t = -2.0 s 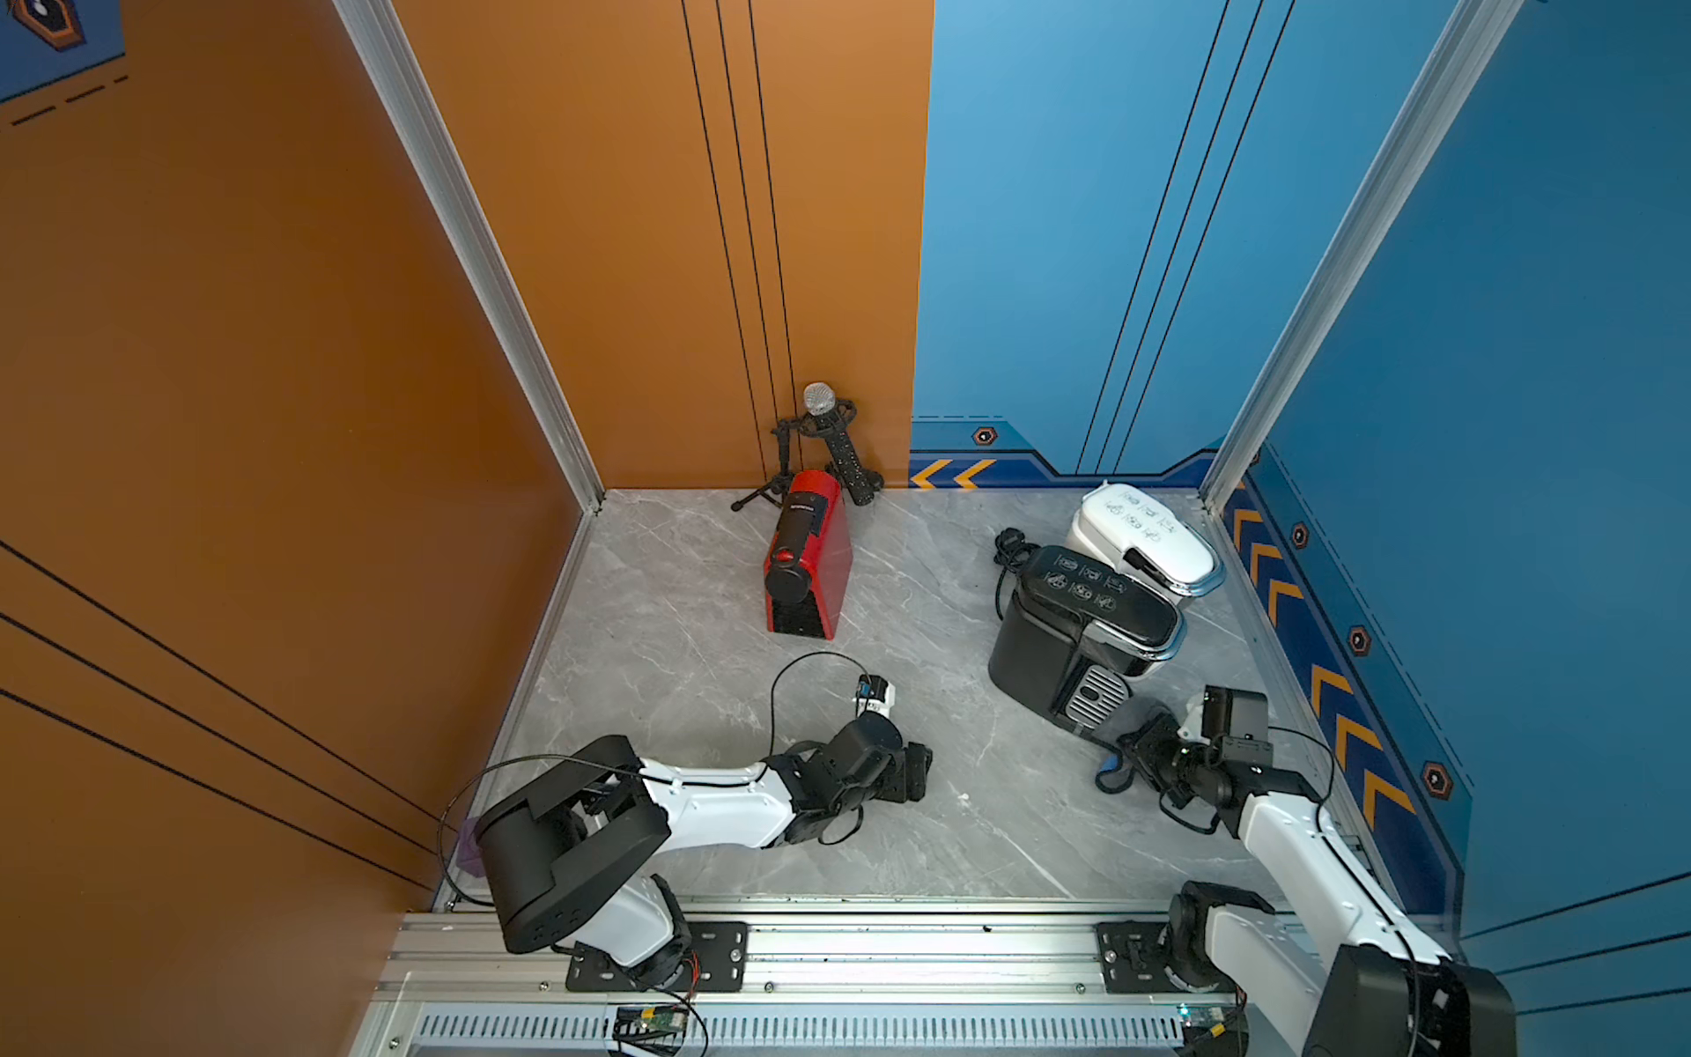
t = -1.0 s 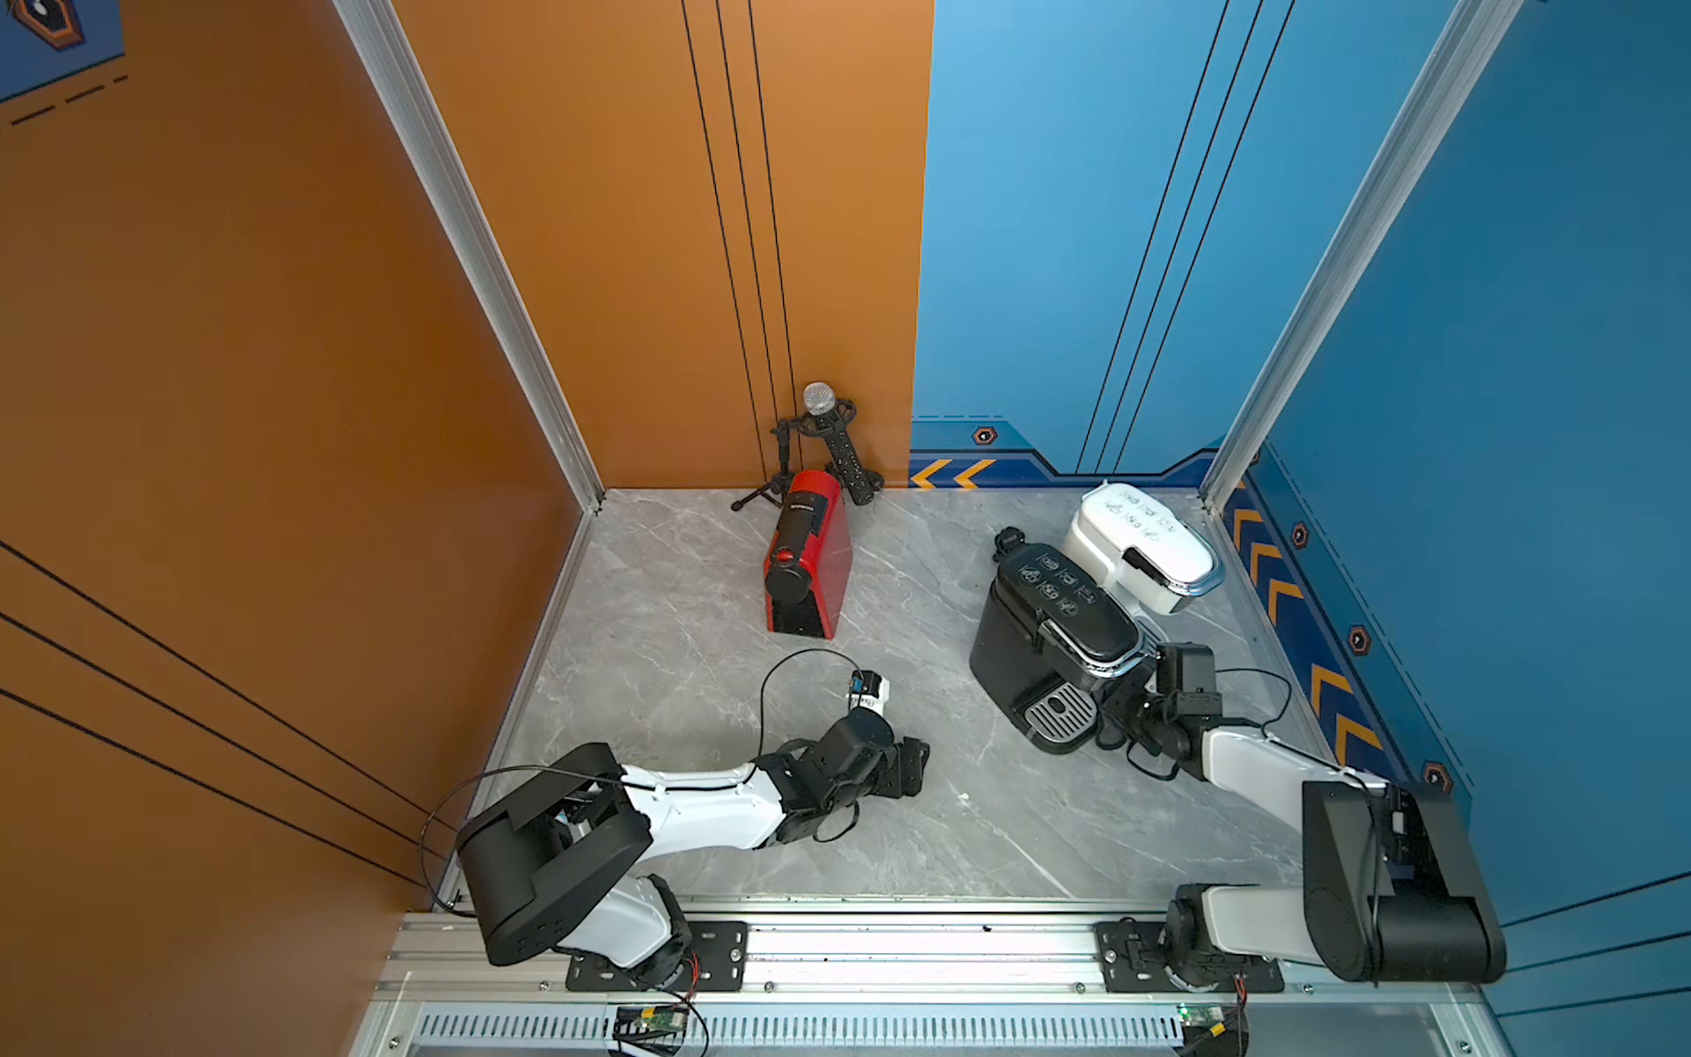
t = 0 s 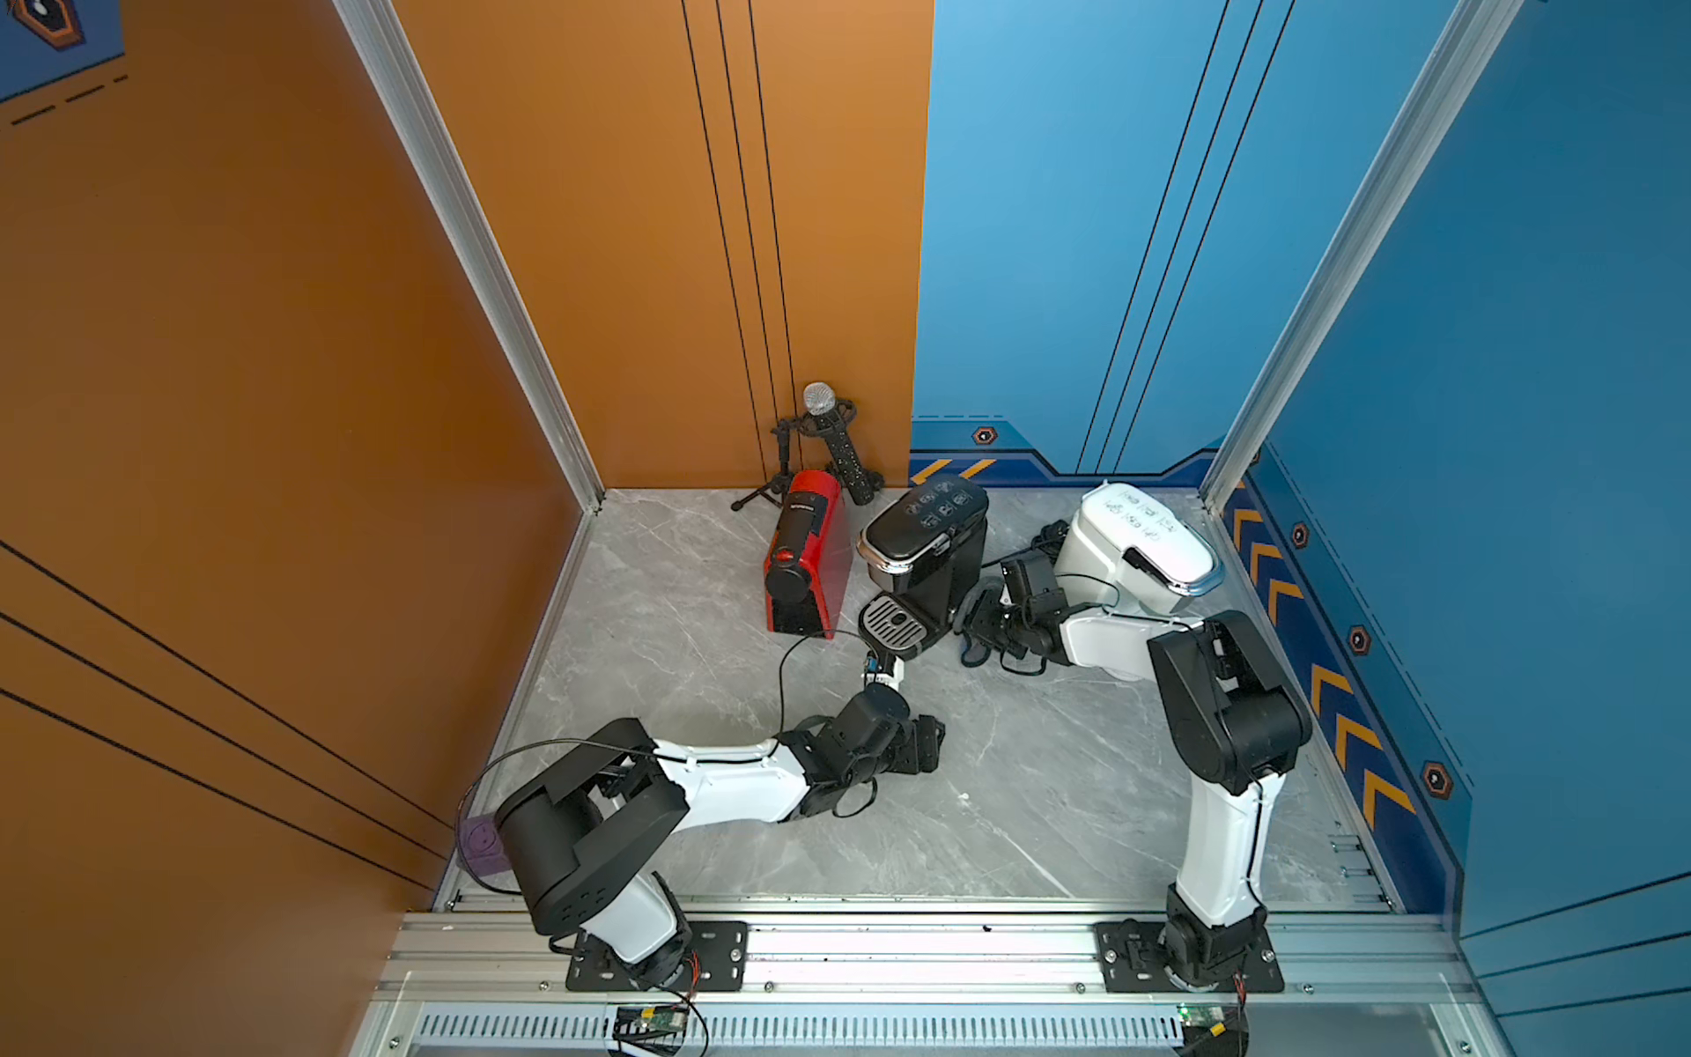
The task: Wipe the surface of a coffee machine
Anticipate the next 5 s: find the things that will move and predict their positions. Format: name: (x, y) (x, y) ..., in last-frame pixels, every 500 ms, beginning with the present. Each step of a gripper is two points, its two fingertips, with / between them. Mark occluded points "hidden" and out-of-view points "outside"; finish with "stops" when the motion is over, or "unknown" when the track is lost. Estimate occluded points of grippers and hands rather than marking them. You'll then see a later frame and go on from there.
white coffee machine: (1128, 576) (1128, 576) (1128, 576) (1128, 576) (1128, 576) (1118, 581) (1091, 595) (1063, 599) (1034, 602) stops
gray and blue cloth: (983, 624) (964, 592) (1086, 502) (1232, 507) (1227, 531) (1200, 561) (1153, 596) (1135, 587) (1123, 567) (1048, 565) (1064, 521)
robot's left gripper: (895, 727)/(943, 731) (893, 728)/(941, 732) (923, 733)/(971, 740) (993, 699)/(1046, 709) (998, 654)/(1052, 657) (1000, 663)/(1053, 666) (968, 686)/(1020, 687) (929, 694)/(980, 692) (930, 690)/(980, 687) (946, 682)/(994, 678) (944, 687)/(992, 682)
robot's right gripper: (967, 622)/(973, 626) (953, 596)/(959, 599) (1074, 512)/(1082, 515) (1238, 506)/(1246, 513) (1202, 523)/(1208, 528) (1158, 577)/(1164, 582) (1123, 595)/(1128, 600) (1067, 630)/(1074, 634) (1098, 583)/(1106, 585) (1031, 591)/(1039, 590) (1056, 520)/(1065, 520)

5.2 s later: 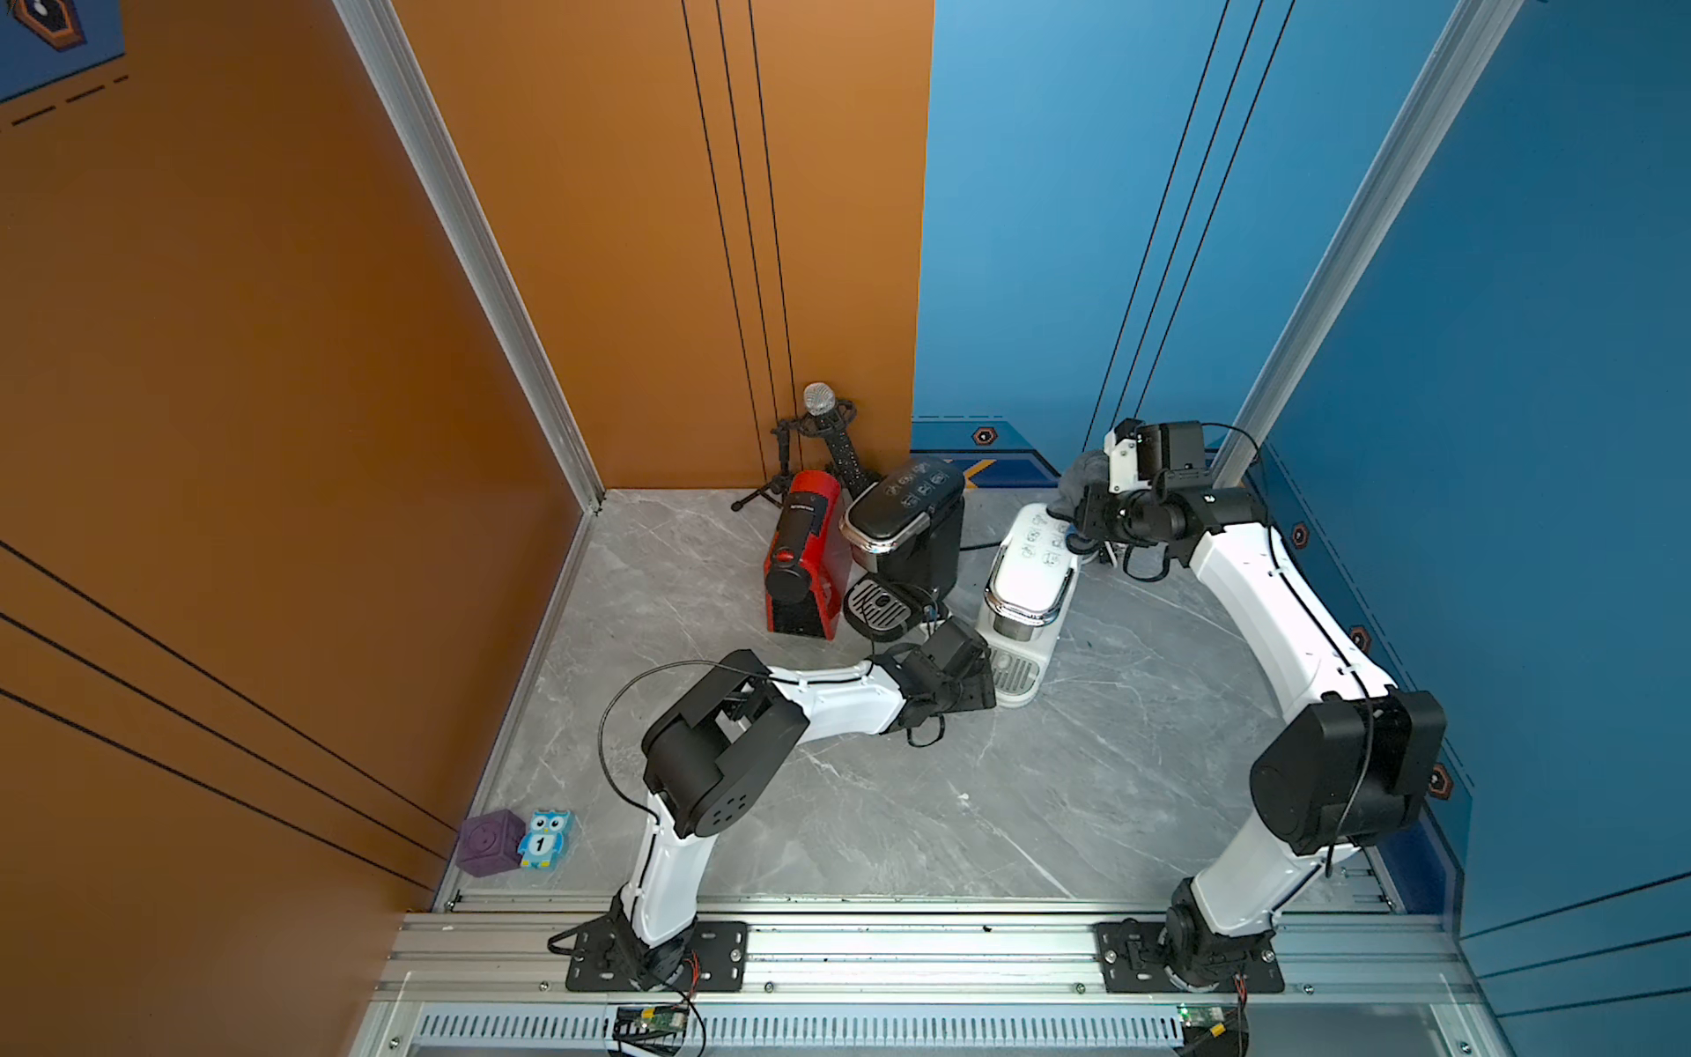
white coffee machine: (1028, 602) (1028, 602) (1028, 602) (1028, 602) (1027, 601) (1017, 594) (1007, 587) stops
gray and blue cloth: (1081, 499) (1046, 563) (1044, 513) (1069, 587) (1079, 644) (1071, 618) (1068, 596) (1054, 652) (1054, 661) (1033, 668) (980, 674)
robot's left gripper: (943, 688)/(991, 683) (944, 688)/(992, 683) (950, 693)/(998, 689) (954, 693)/(1002, 690) (959, 696)/(1007, 693) (960, 697)/(1009, 695) (960, 697)/(1009, 695) (960, 697)/(1009, 695) (959, 698)/(1007, 696) (910, 717)/(959, 714) (867, 729)/(916, 723)
robot's right gripper: (1077, 515)/(1085, 516) (1044, 575)/(1053, 575) (1041, 529)/(1050, 530) (1095, 613)/(1103, 616) (1063, 650)/(1070, 653) (1058, 592)/(1065, 594) (1054, 618)/(1061, 620) (1046, 640)/(1053, 643) (1059, 587)/(1066, 589) (1026, 680)/(1034, 681) (977, 688)/(985, 691)

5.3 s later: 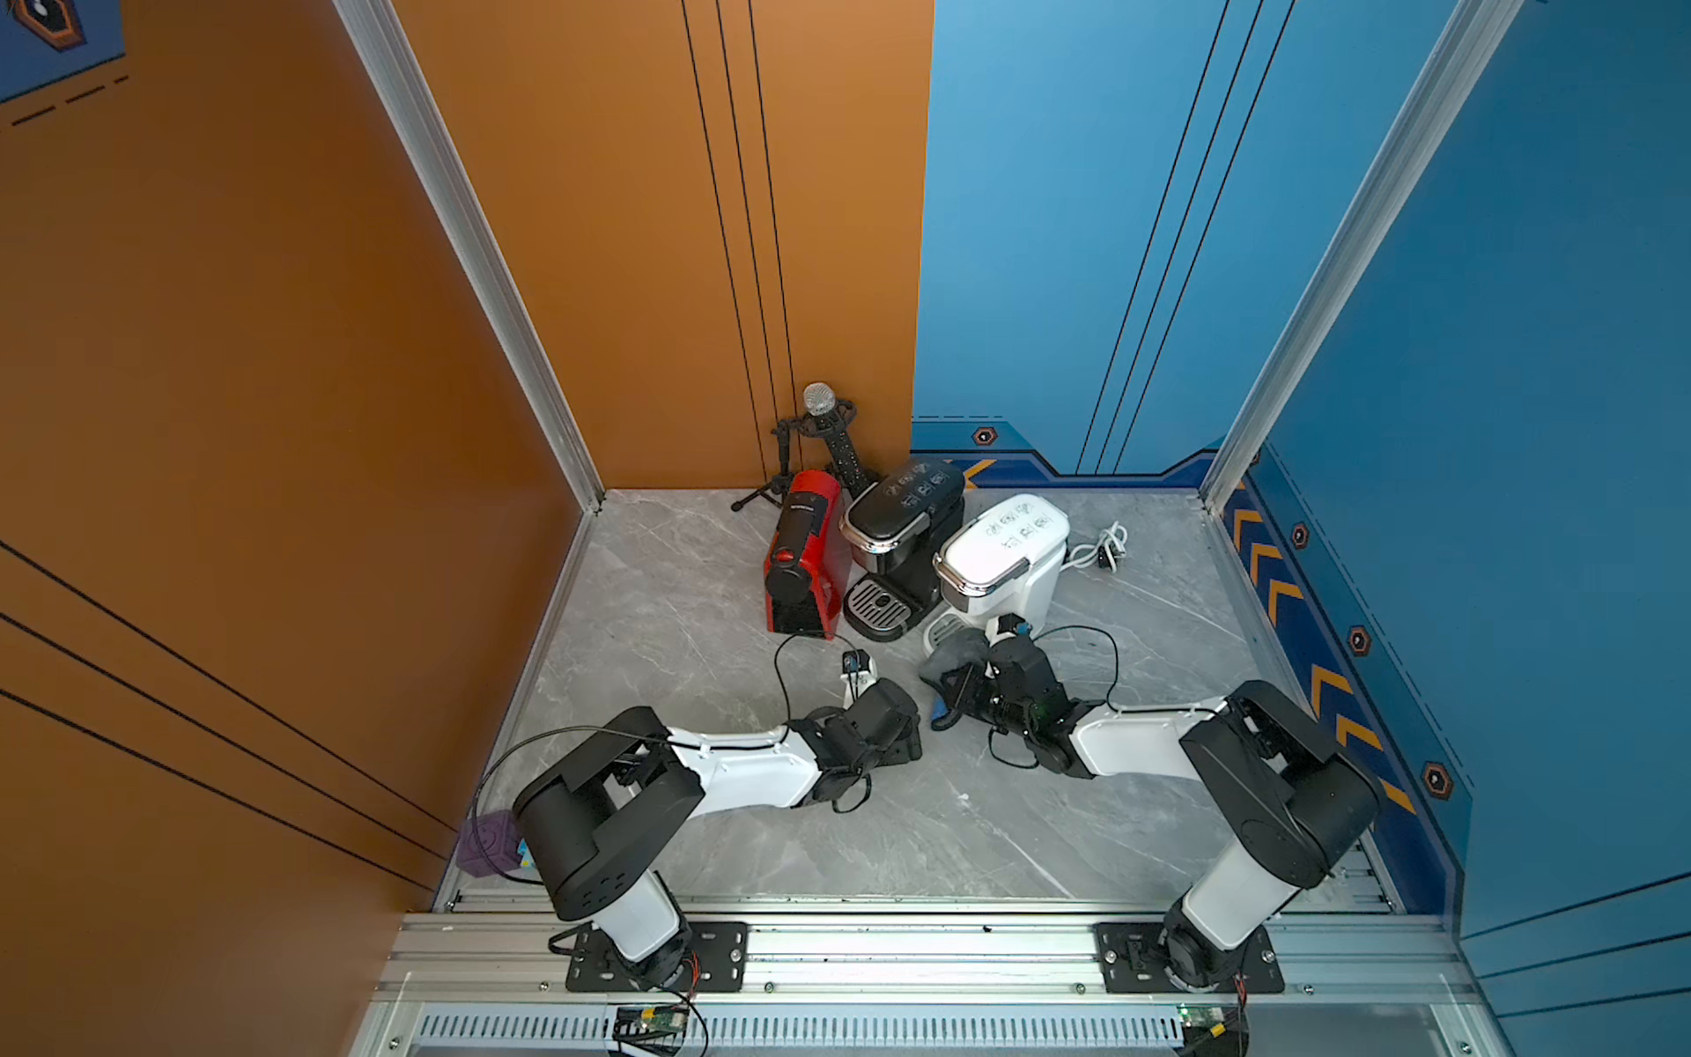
white coffee machine: (999, 576) (999, 572) (1027, 569) (1044, 568) (1044, 568) (1048, 568) (1062, 574) stops
gray and blue cloth: (951, 676) (970, 652) (1049, 643) (1067, 640) (1015, 644) (1019, 636) (1039, 645) (1095, 653) (1140, 617) (1083, 538) (960, 509)
robot's left gripper: (864, 729)/(913, 723) (858, 733)/(907, 726) (857, 732)/(906, 725) (863, 728)/(912, 721) (868, 726)/(918, 720) (866, 728)/(915, 722) (872, 728)/(921, 722) (874, 728)/(923, 723) (888, 721)/(937, 716) (900, 724)/(949, 720) (868, 741)/(918, 736)
robot's right gripper: (946, 677)/(952, 680) (959, 649)/(964, 654) (1039, 629)/(1043, 635) (1072, 638)/(1076, 645) (1003, 649)/(1009, 654) (1015, 624)/(1021, 629) (1031, 638)/(1036, 643) (1055, 639)/(1059, 645) (1122, 647)/(1128, 653) (1072, 499)/(1083, 500) (995, 532)/(1004, 528)

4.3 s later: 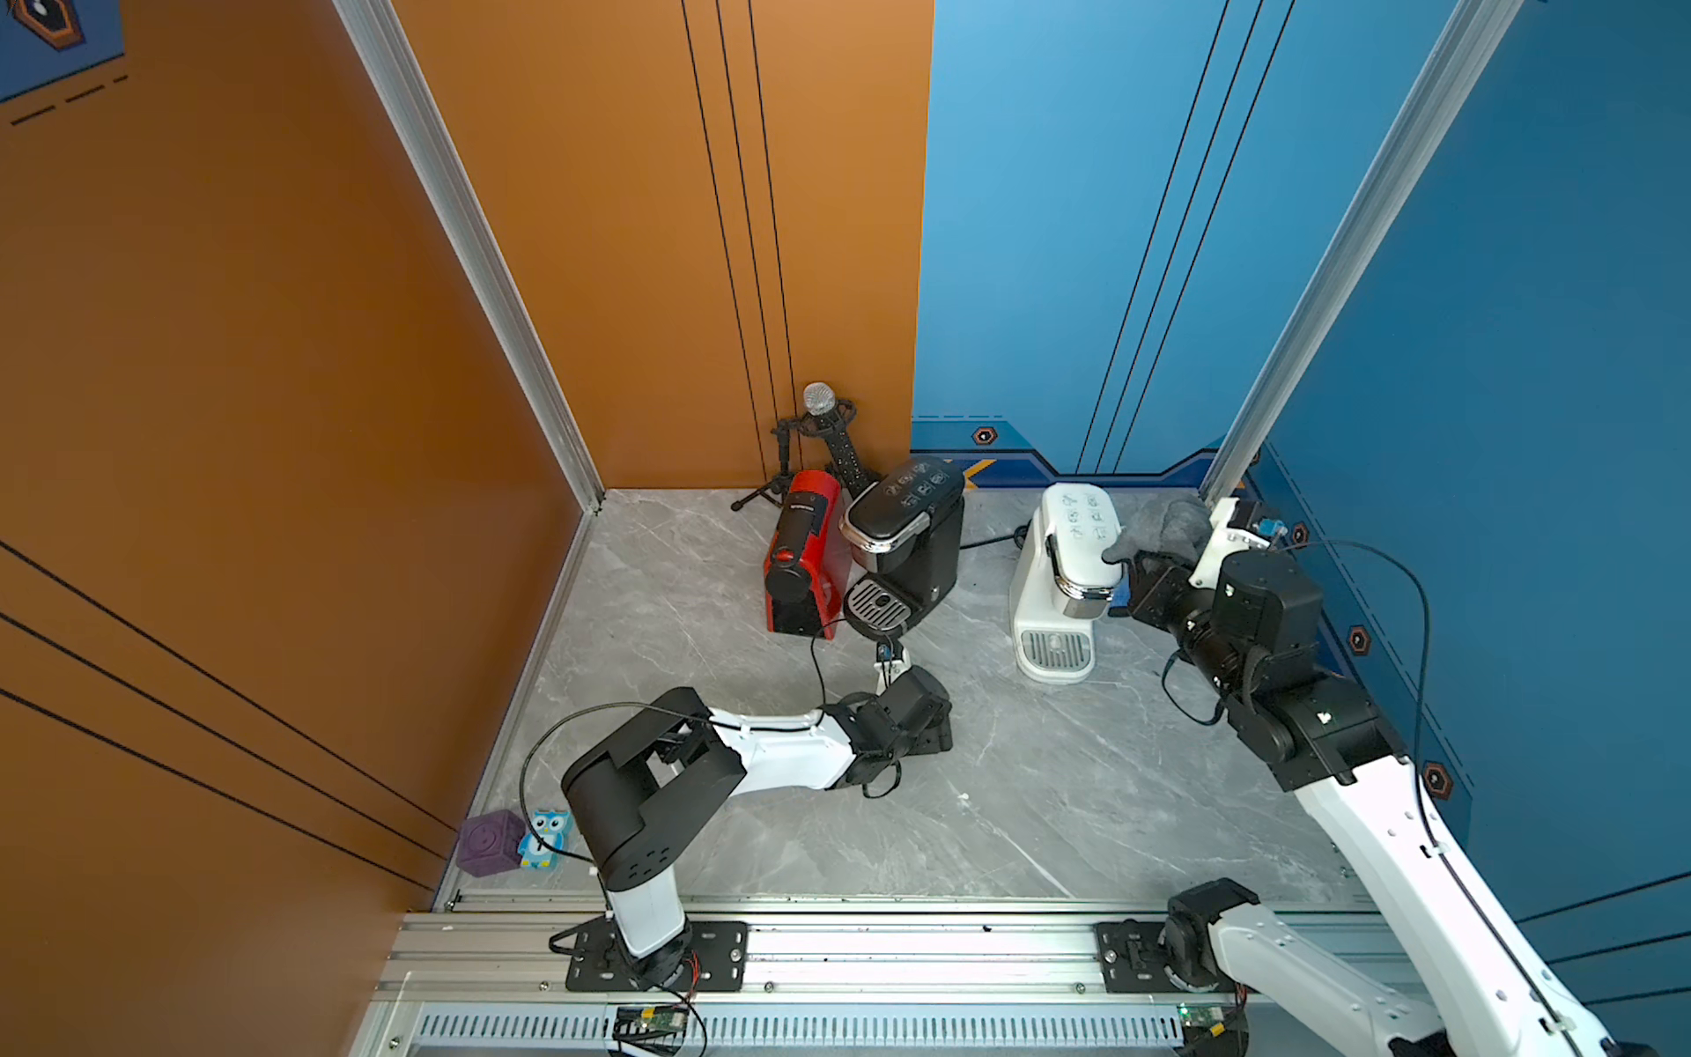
white coffee machine: (1067, 581) (1067, 581) (1067, 581) (1079, 580) (1092, 581) stops
gray and blue cloth: (1157, 555) (972, 513) (943, 503) (949, 537) (986, 603) (982, 559) (988, 555) (995, 560) (1008, 622) (1164, 479) (1201, 526)
robot's left gripper: (897, 721)/(946, 717) (883, 734)/(932, 730) (866, 742)/(915, 737) (864, 743)/(913, 738) (864, 743)/(913, 738) (873, 741)/(922, 736) (874, 740)/(923, 736) (876, 741)/(925, 737) (881, 740)/(930, 736) (902, 737)/(951, 735) (917, 735)/(967, 734)
robot's right gripper: (1137, 555)/(1146, 559) (986, 501)/(996, 498) (1019, 546)/(1027, 541) (1014, 598)/(1020, 594) (1020, 625)/(1027, 621) (1032, 564)/(1041, 561) (1035, 642)/(1042, 638) (1031, 556)/(1040, 553) (1029, 627)/(1037, 623) (1152, 480)/(1164, 482) (1186, 554)/(1195, 559)

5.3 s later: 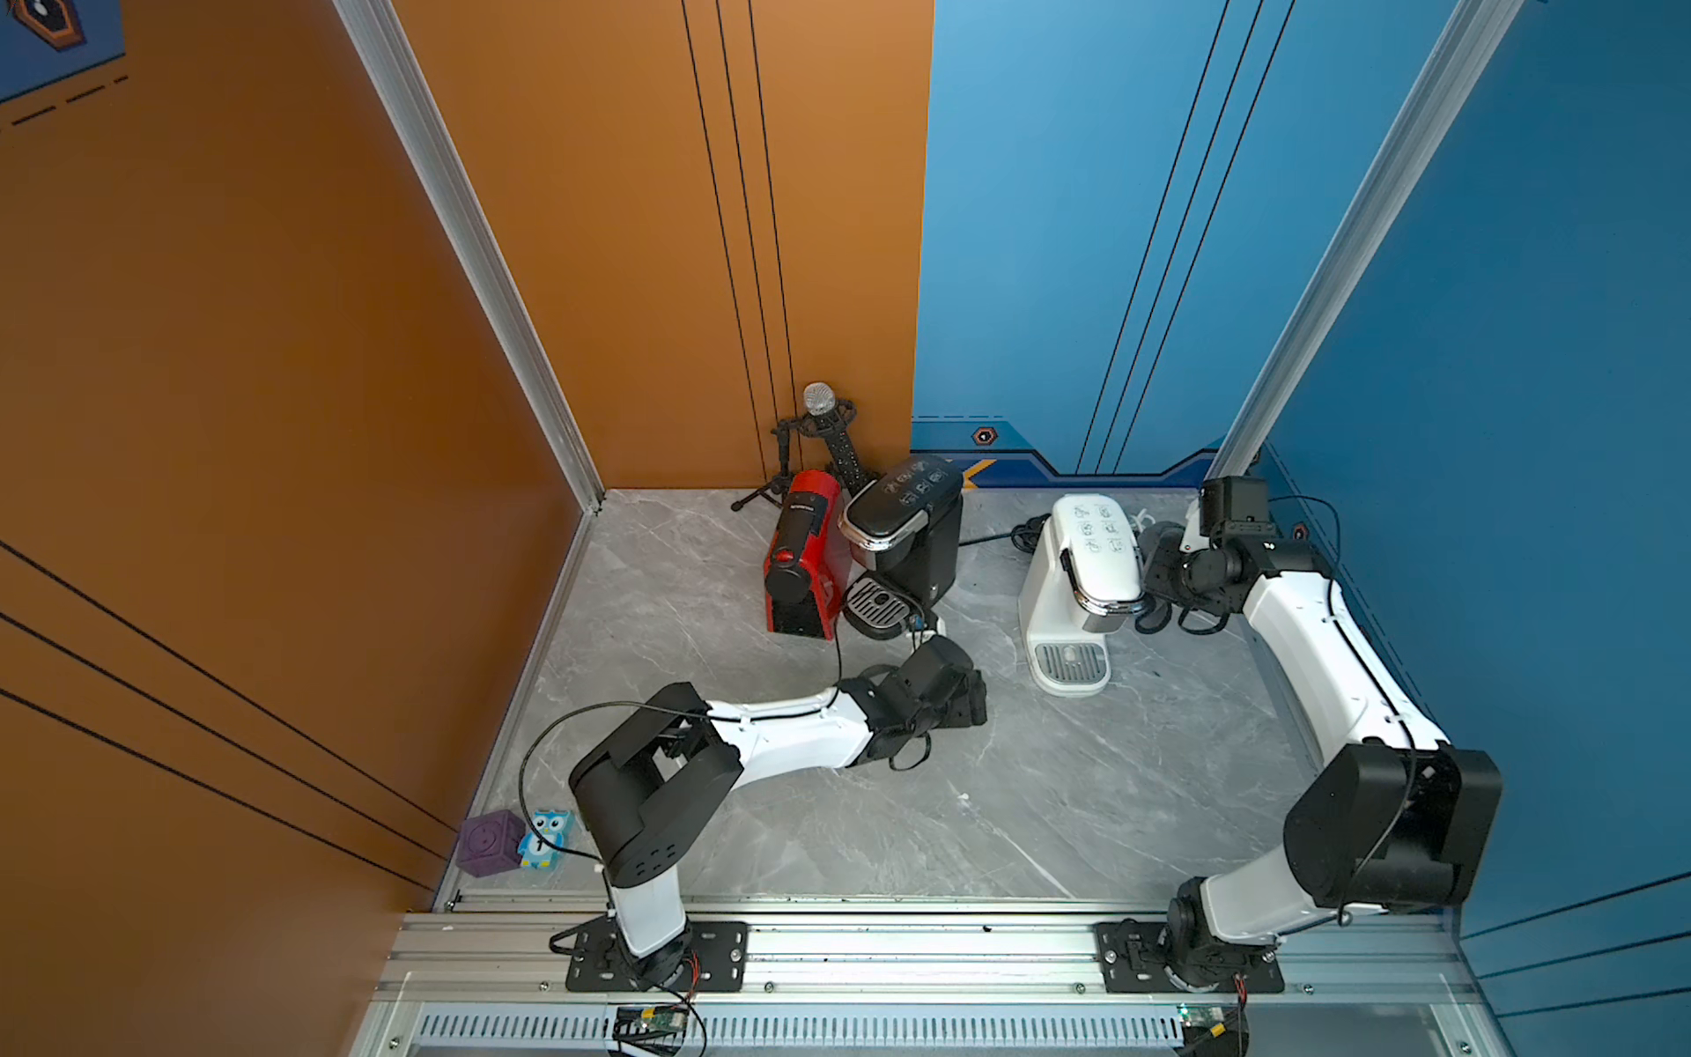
white coffee machine: (1078, 592) (1048, 592) (1036, 592) (1038, 596) (1040, 611) (1031, 623) (1028, 629) (1020, 627) stops
gray and blue cloth: (1160, 573) (1167, 585) (1145, 529) (1081, 493) (1096, 531) (1131, 572) (1186, 552) (1158, 563) (1129, 574) (1107, 613) (1098, 643)
robot's left gripper: (934, 691)/(984, 689) (955, 625)/(1007, 624) (951, 644)/(1003, 644) (970, 646)/(1018, 646) (954, 671)/(1001, 673) (910, 625)/(956, 621) (914, 647)/(962, 644) (922, 674)/(970, 673) (921, 695)/(967, 696) stops
robot's right gripper: (1151, 578)/(1160, 582) (1099, 600)/(1108, 602) (1159, 540)/(1166, 545) (1087, 491)/(1091, 495) (1037, 546)/(1042, 550) (1087, 587)/(1093, 591) (1175, 558)/(1182, 563) (1092, 662)/(1098, 666) (1092, 622)/(1099, 626) (1088, 631)/(1094, 635) (1079, 645)/(1086, 649)

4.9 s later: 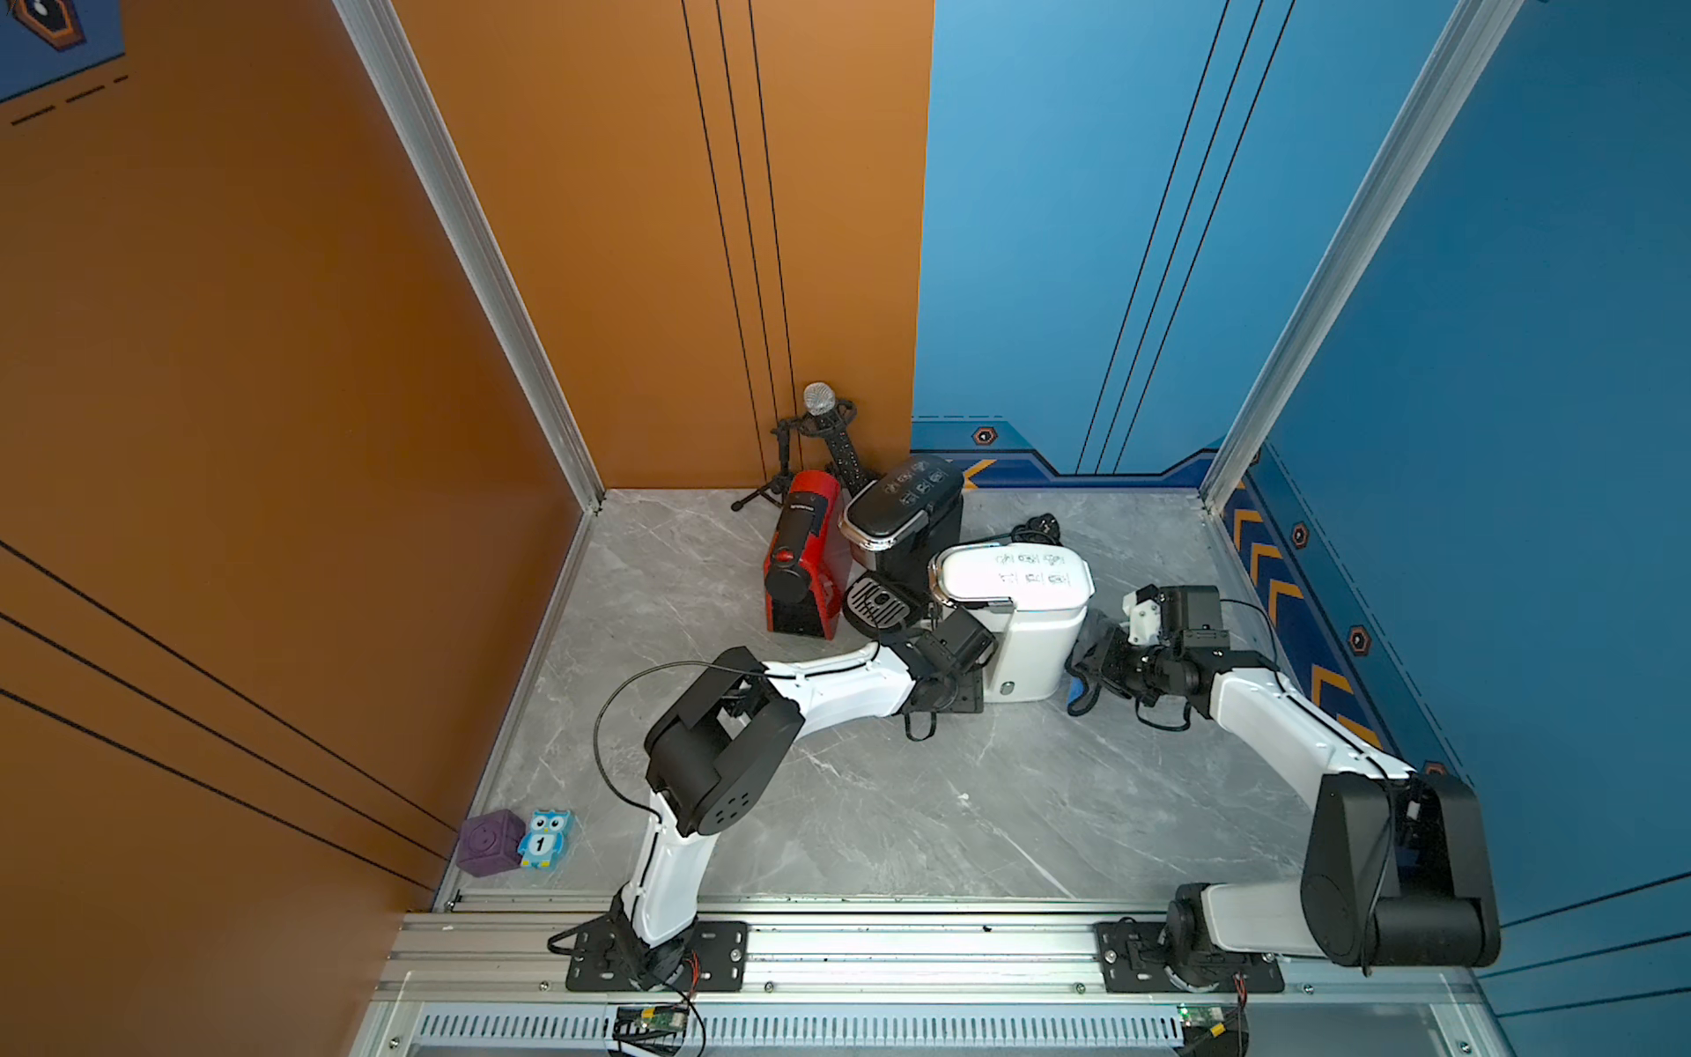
white coffee machine: (1012, 621) (1009, 616) (1023, 608) (1015, 605) (1010, 618) (1010, 628) (1028, 622) (1045, 617) (1068, 611) stops
gray and blue cloth: (1094, 658) (1115, 584) (1099, 653) (1109, 588) (1087, 651) (1068, 704) (1069, 686) (1070, 667) (1083, 674) stops
robot's left gripper: (928, 692)/(975, 692) (935, 692)/(982, 691) (963, 701)/(1011, 703) (977, 710)/(1025, 714) (926, 737)/(977, 744) (866, 733)/(915, 731) stops
robot's right gripper: (1075, 660)/(1081, 664) (1097, 591)/(1104, 595) (1082, 651)/(1089, 656) (1087, 586)/(1093, 590) (1114, 615)/(1122, 617) (1038, 745)/(1046, 745) (990, 704)/(997, 705) (1040, 670)/(1047, 672) (1091, 670)/(1098, 674) (1086, 694)/(1093, 699) (1107, 659)/(1115, 664)

